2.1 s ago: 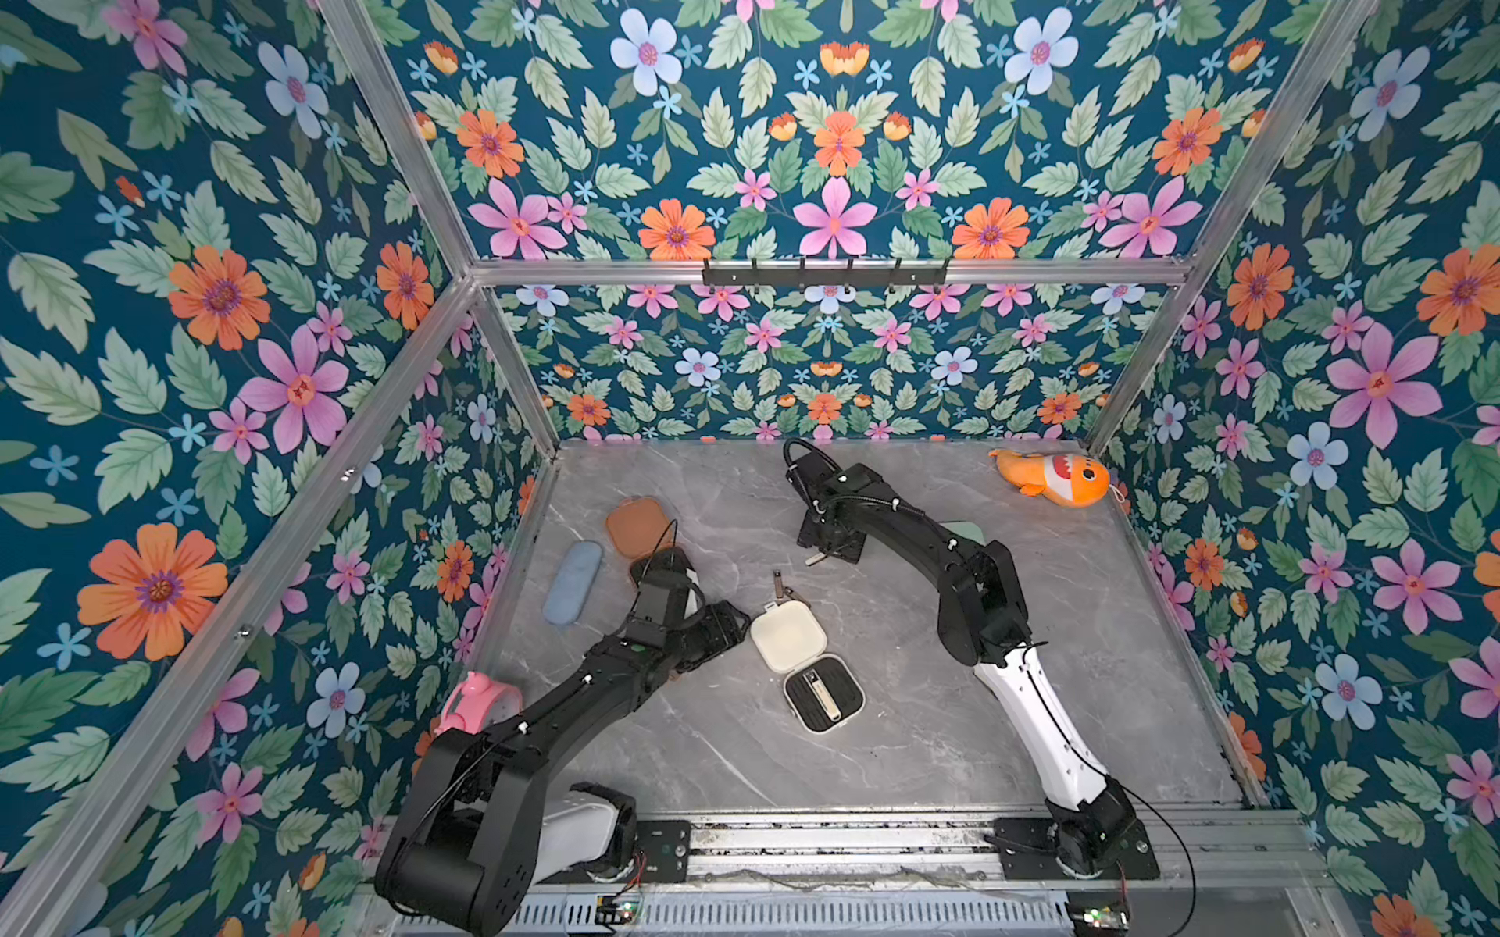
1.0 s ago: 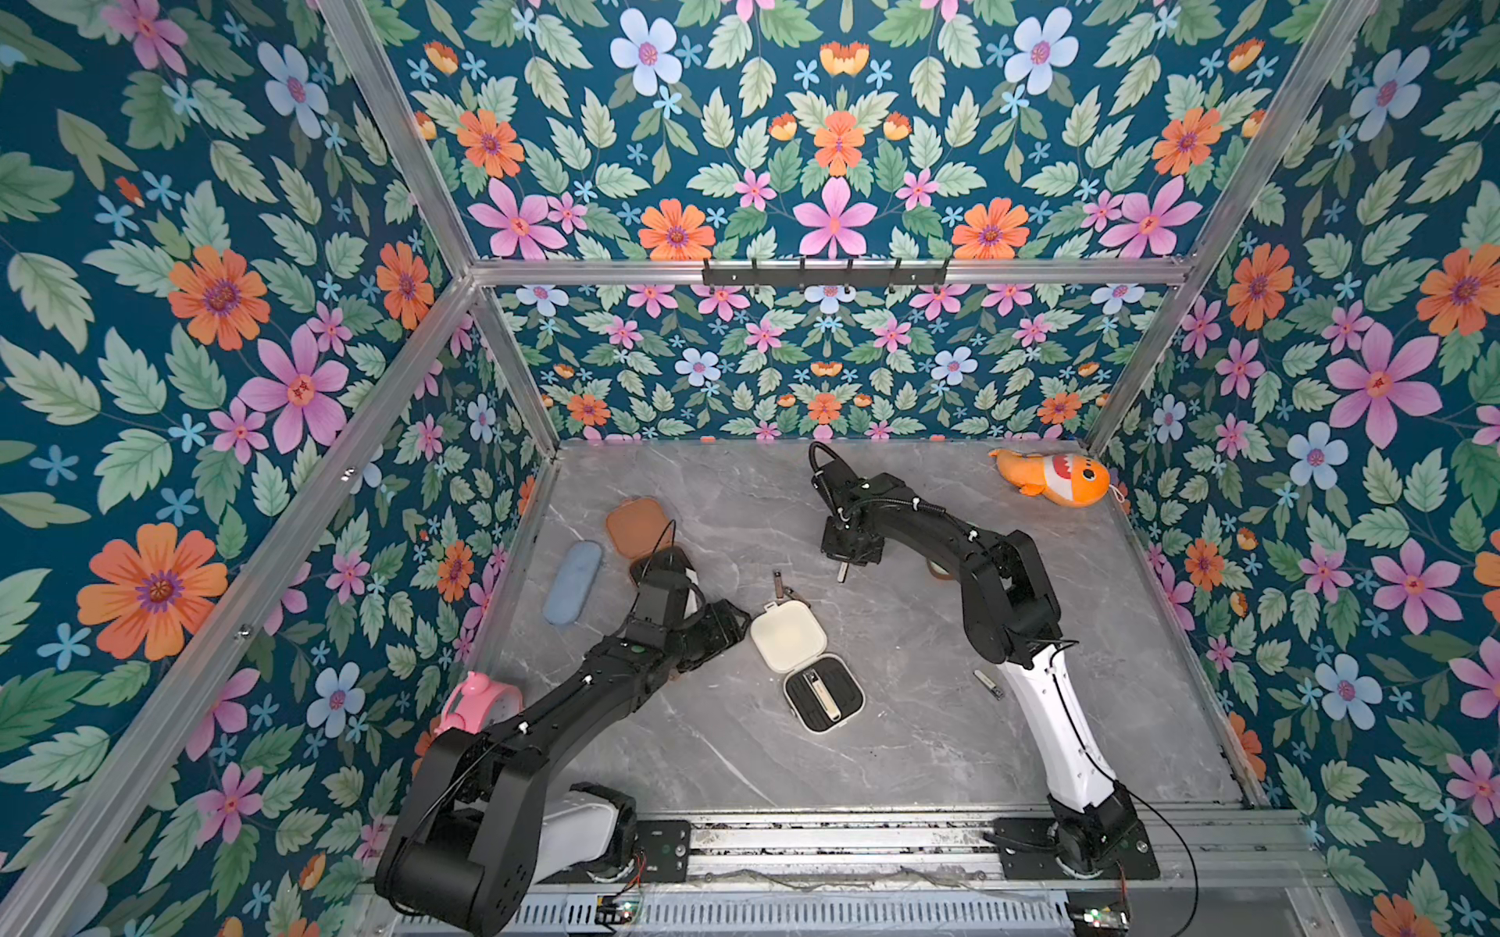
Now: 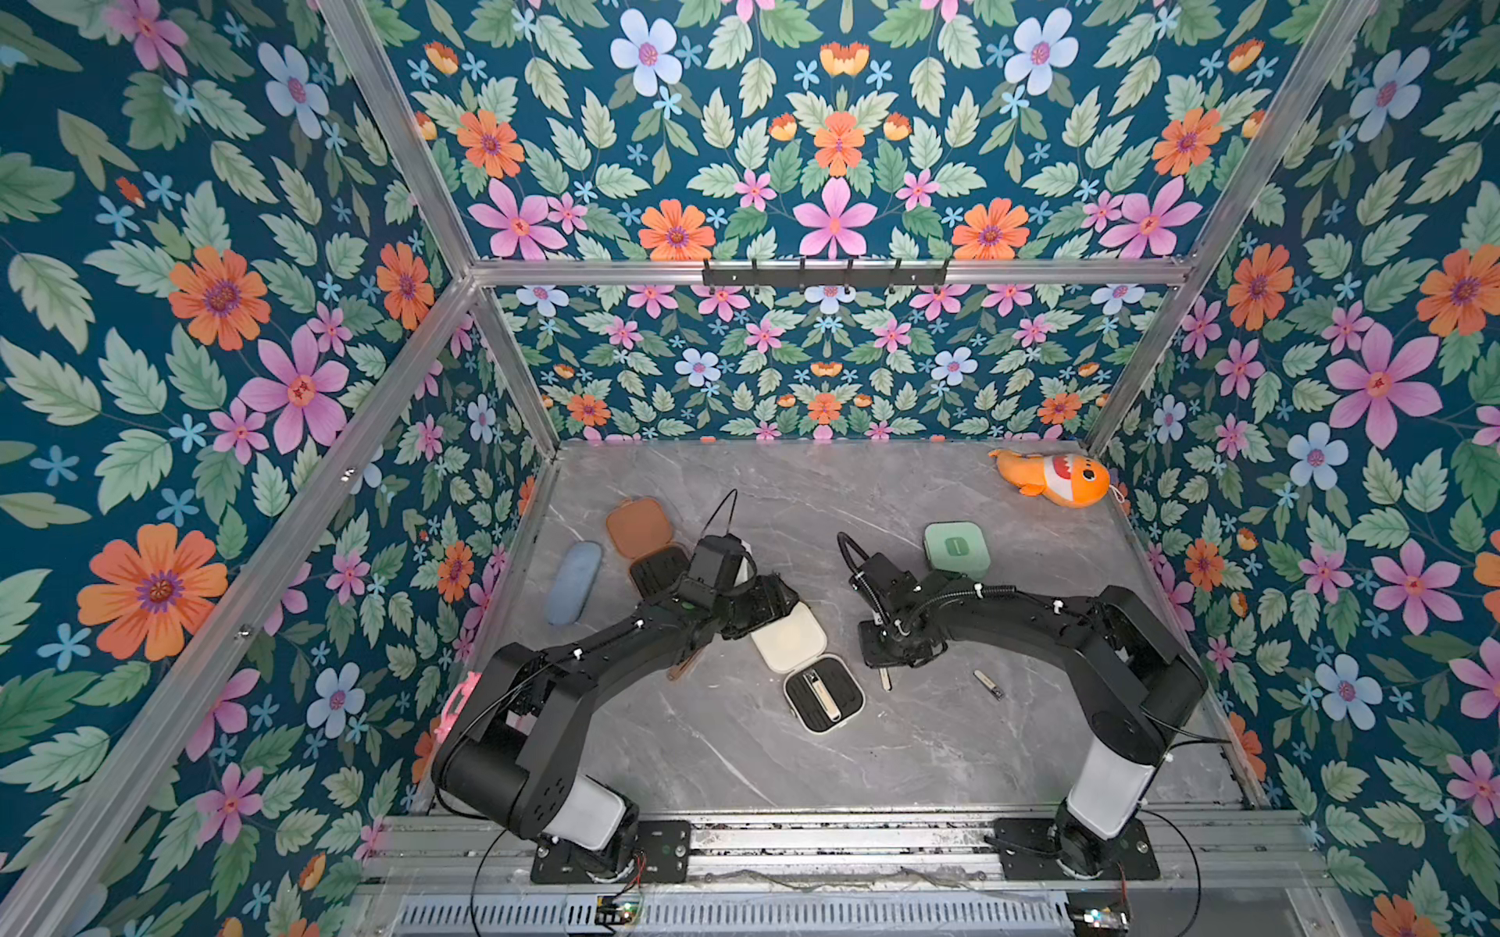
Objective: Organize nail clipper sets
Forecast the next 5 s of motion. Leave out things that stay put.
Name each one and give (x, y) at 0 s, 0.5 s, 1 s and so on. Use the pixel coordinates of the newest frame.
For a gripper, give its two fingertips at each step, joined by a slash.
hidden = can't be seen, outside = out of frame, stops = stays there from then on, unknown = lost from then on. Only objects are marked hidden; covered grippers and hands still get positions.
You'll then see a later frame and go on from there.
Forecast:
slim cream manicure tool: (886, 677) (884, 677) (887, 677) (890, 677) (891, 676) (880, 675) (855, 678) (833, 681) (828, 690) stops
robot's right gripper: (877, 661)/(885, 660) (872, 668)/(889, 667) (880, 675)/(892, 674) (884, 676)/(893, 675) (882, 672)/(893, 672) (886, 671)/(891, 670) (853, 664)/(858, 663) (831, 673)/(836, 671) (826, 682)/(831, 680) (834, 688)/(838, 685) (834, 694)/(839, 691)

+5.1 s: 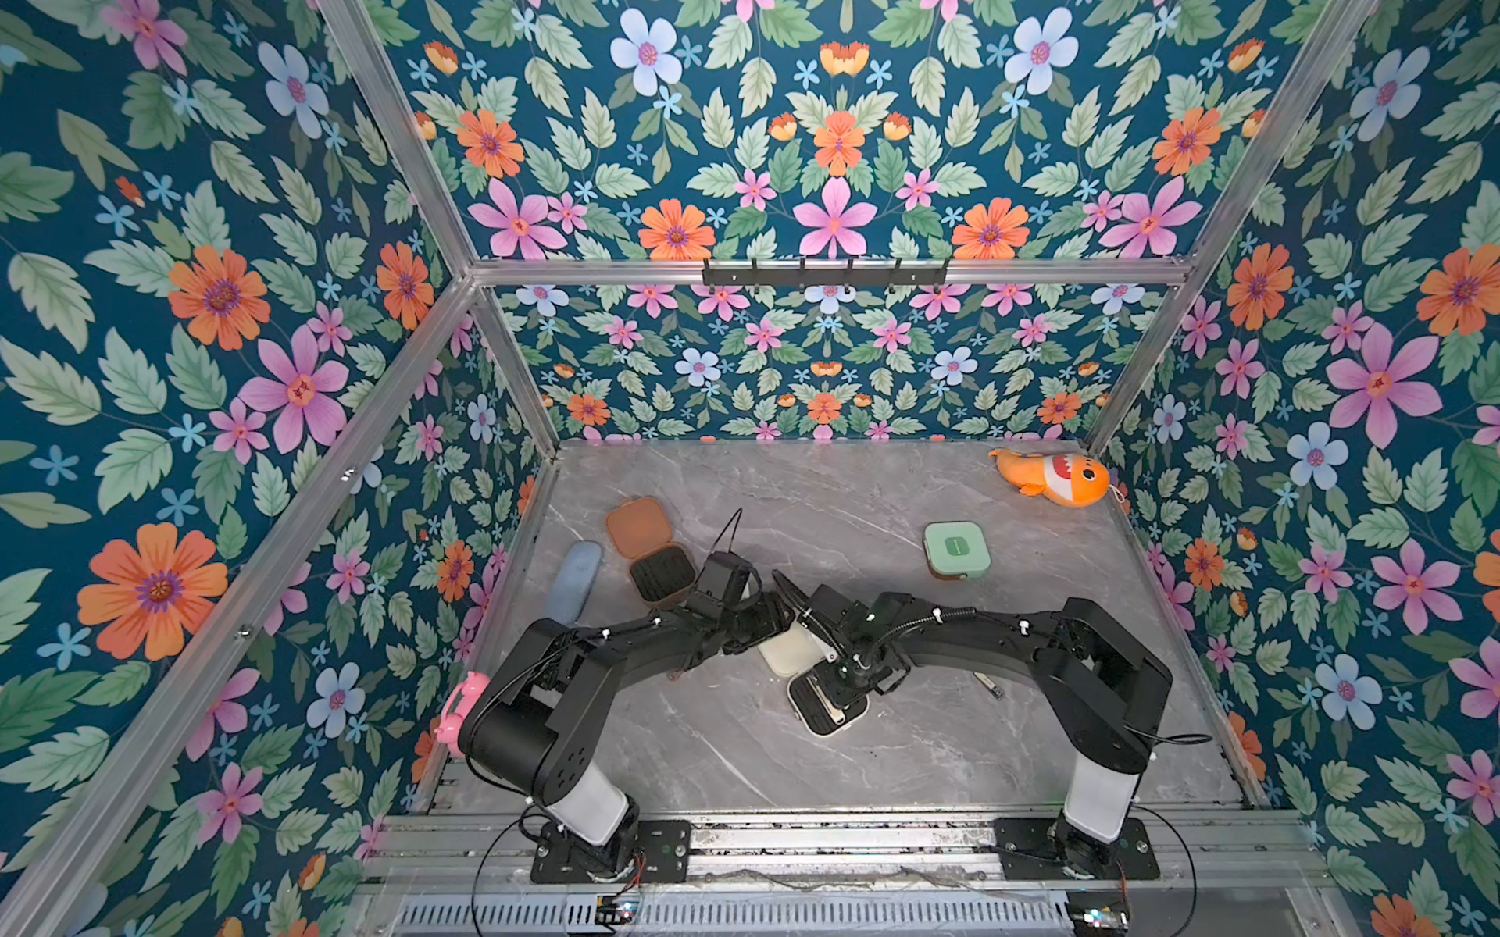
robot's right gripper: (834, 694)/(839, 691) (829, 683)/(842, 676) (828, 671)/(835, 667) (833, 690)/(838, 688) (855, 658)/(877, 653) (951, 660)/(993, 674) (940, 658)/(980, 673) (936, 651)/(975, 666) (938, 655)/(978, 670) (932, 683)/(972, 698) (947, 695)/(988, 714)

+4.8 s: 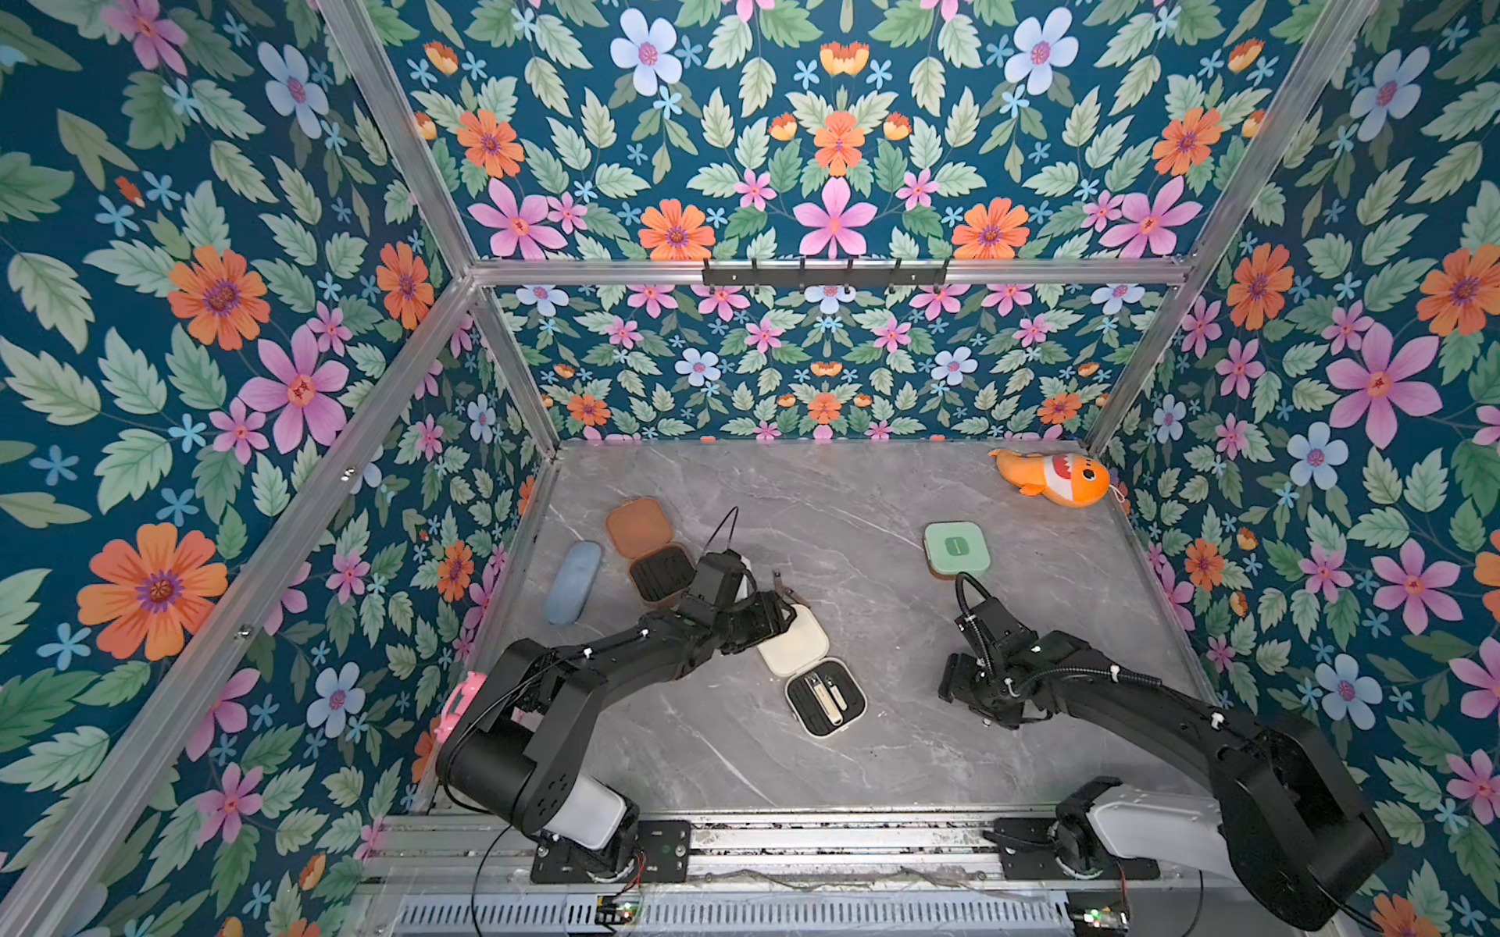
small cream nail clipper: hidden (1003, 714) (1003, 714) (995, 718) (984, 719) (973, 718) (940, 709) (894, 697) (848, 684) stops
robot's right gripper: (940, 693)/(980, 711) (969, 693)/(1000, 708) (978, 697)/(1005, 711) (981, 697)/(995, 704) (978, 698)/(993, 706) (977, 704)/(983, 707) (920, 666)/(926, 667) (844, 655)/(849, 653) (829, 663)/(833, 661) (833, 666)/(838, 664) (837, 676)/(842, 674)

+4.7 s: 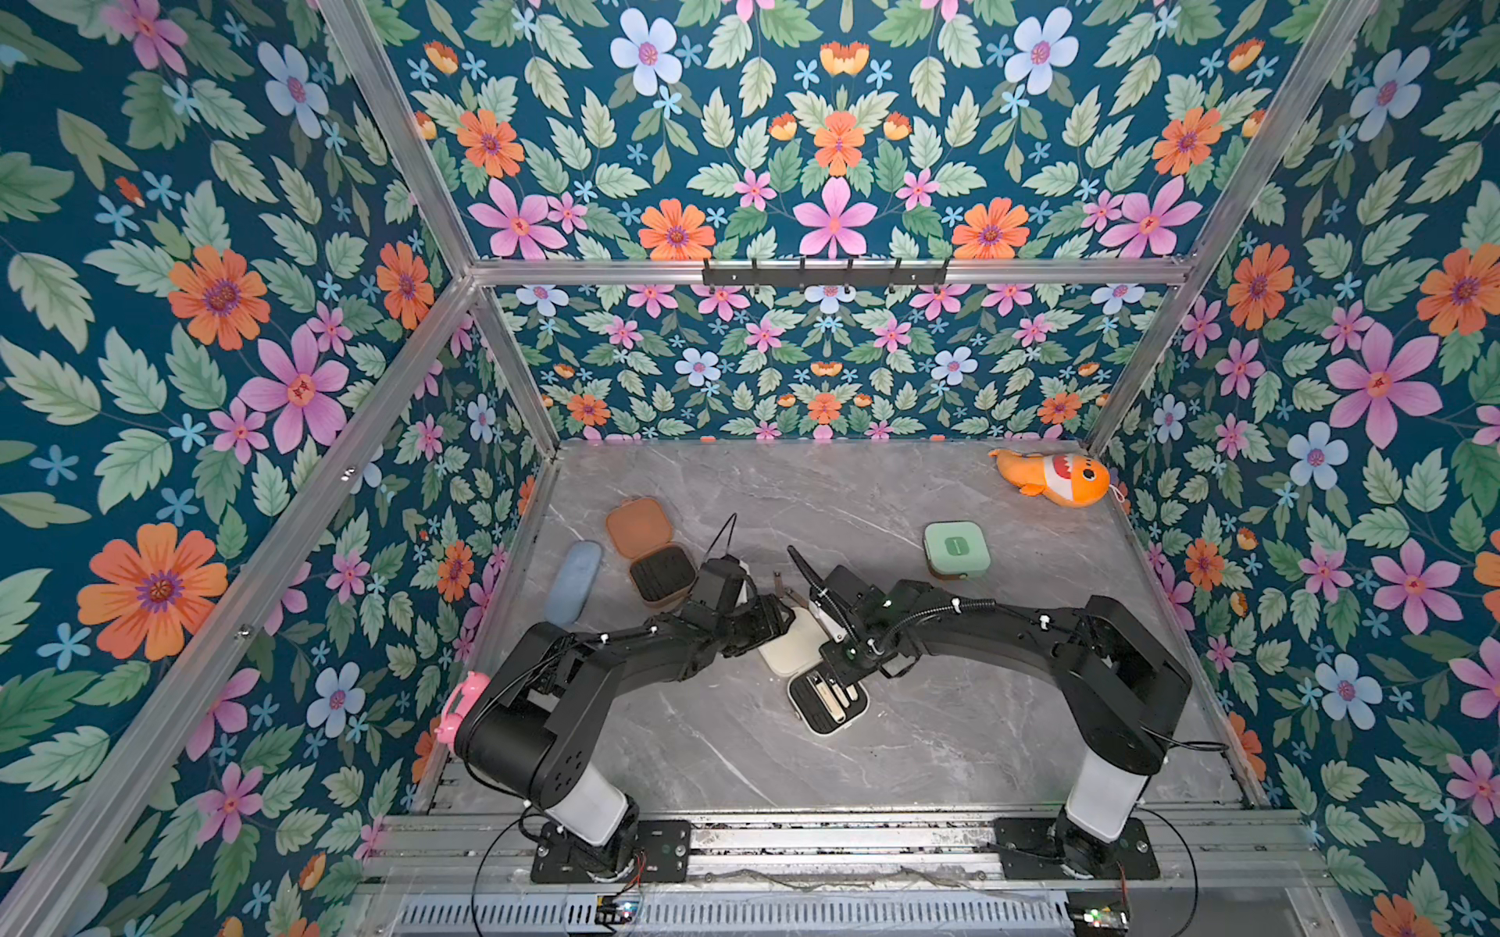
robot's right gripper: (837, 670)/(841, 668) (837, 680)/(842, 677) (837, 673)/(847, 668) (839, 660)/(846, 656) (846, 675)/(849, 674) (837, 662)/(841, 660) (839, 679)/(842, 677) (837, 681)/(839, 679) (845, 675)/(862, 669) (864, 721)/(883, 720) (848, 709)/(866, 711)

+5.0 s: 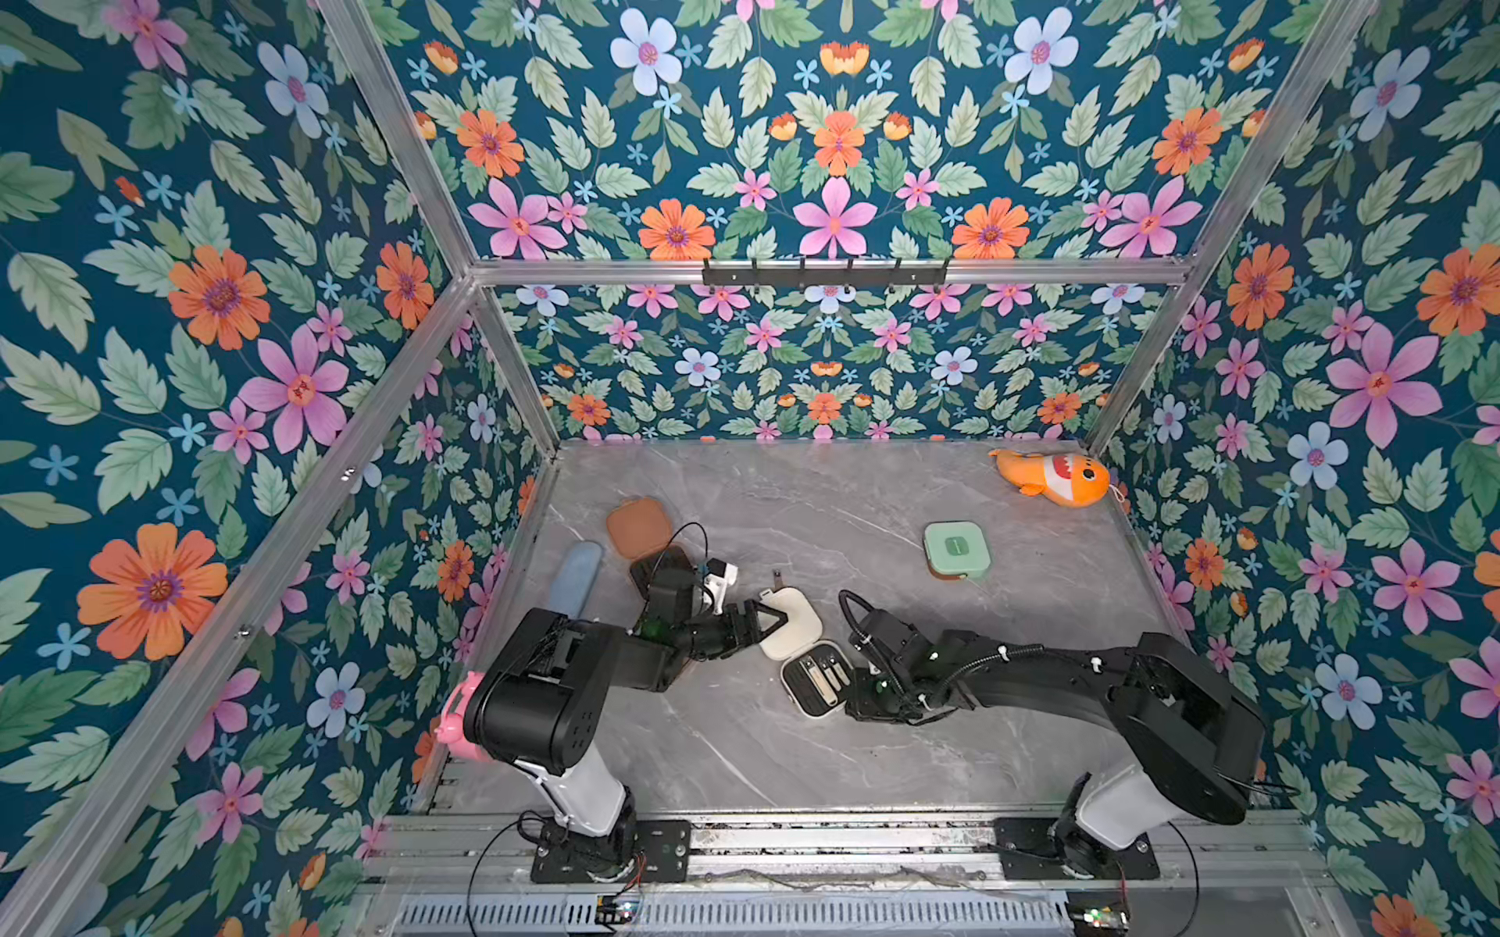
cream nail clipper case: (804, 651) (806, 641) (812, 650) (813, 653) (813, 655) (813, 656) (811, 656) (810, 656) (816, 658) (838, 662) (839, 663)
robot's left gripper: (761, 630)/(785, 618) (768, 614)/(790, 604) (790, 627)/(811, 622) (798, 651)/(818, 641) (802, 646)/(822, 636) (802, 644)/(822, 634) (795, 636)/(818, 625) (777, 629)/(808, 625) (791, 646)/(811, 645) (813, 649)/(841, 646) (763, 579)/(801, 570)
robot's right gripper: (848, 709)/(866, 711) (852, 699)/(870, 702) (850, 679)/(868, 682) (871, 659)/(891, 665) (840, 658)/(860, 666) (827, 668)/(846, 675) (827, 673)/(846, 680) (825, 674)/(843, 682) (822, 674)/(841, 682) (844, 675)/(872, 684) (852, 705)/(906, 704)

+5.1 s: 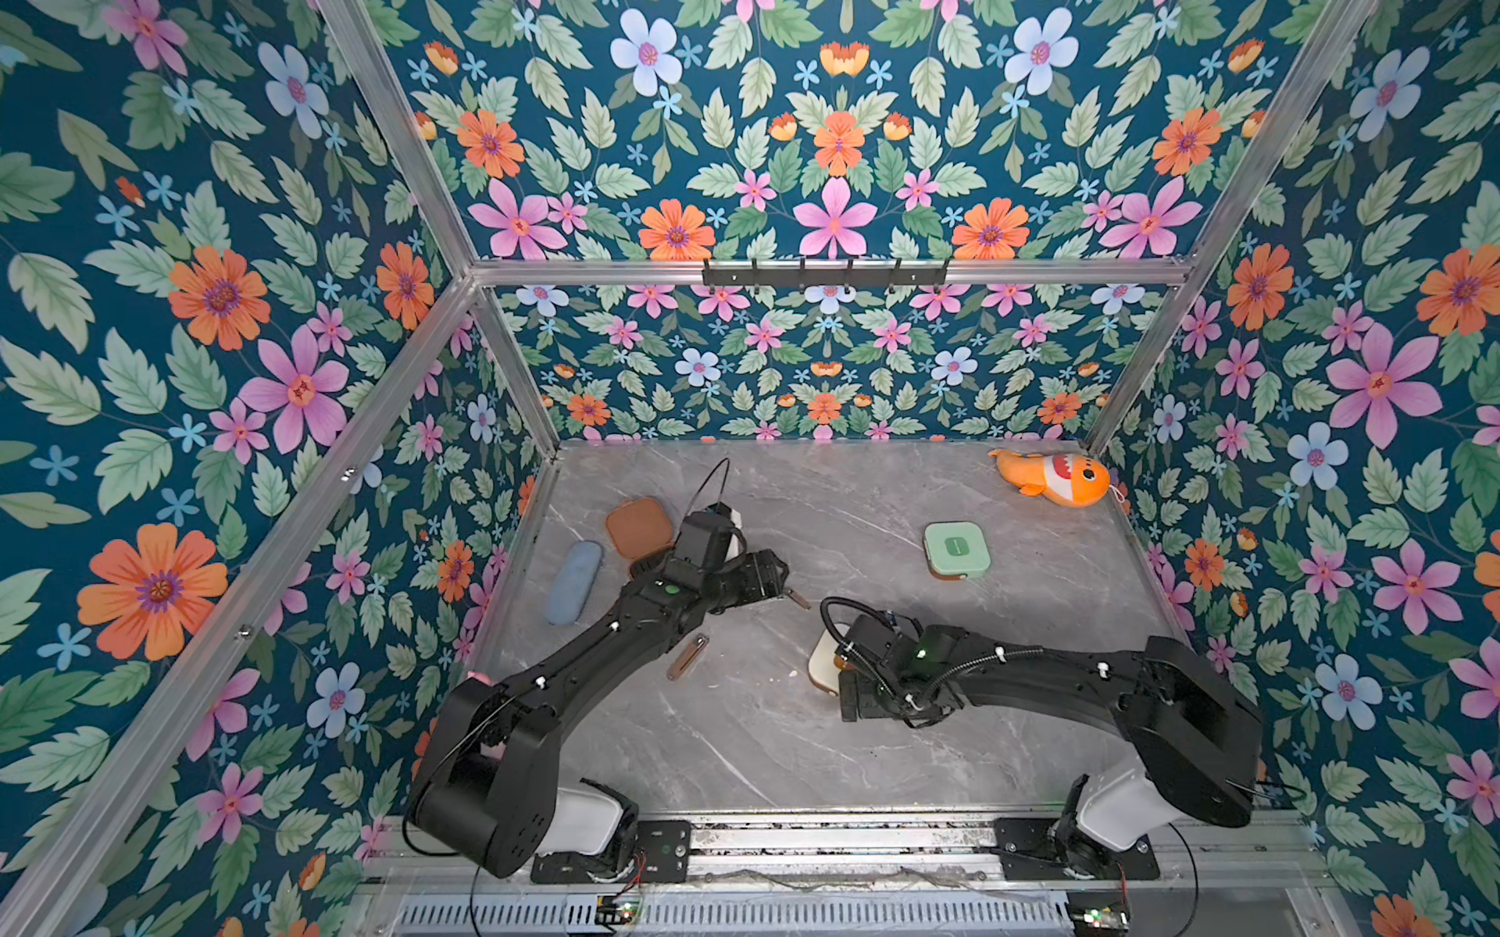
cream nail clipper case: (839, 663) (860, 616) (875, 567) (877, 541) stops
brown nail clipper case: (649, 548) (649, 548) (651, 549) (654, 550) (656, 550) (680, 546) (736, 614) (781, 655) (803, 652) stops
robot's left gripper: (750, 581)/(788, 571) (695, 595)/(727, 584) (633, 575)/(657, 564) (631, 582)/(646, 575) (638, 588)/(640, 587) (657, 582)/(660, 581) (736, 668)/(739, 667) (762, 704)/(768, 700) (805, 692)/(830, 677) (729, 632)/(764, 618) (681, 631)/(723, 629)
robot's right gripper: (847, 704)/(905, 703) (851, 641)/(898, 647) (847, 554)/(886, 559) (837, 564)/(878, 565) (852, 574)/(893, 576) (870, 590)/(911, 592) (878, 604)/(919, 606) (878, 611)/(919, 613) (880, 612)/(923, 615) (898, 608)/(951, 618) (887, 623)/(921, 628)

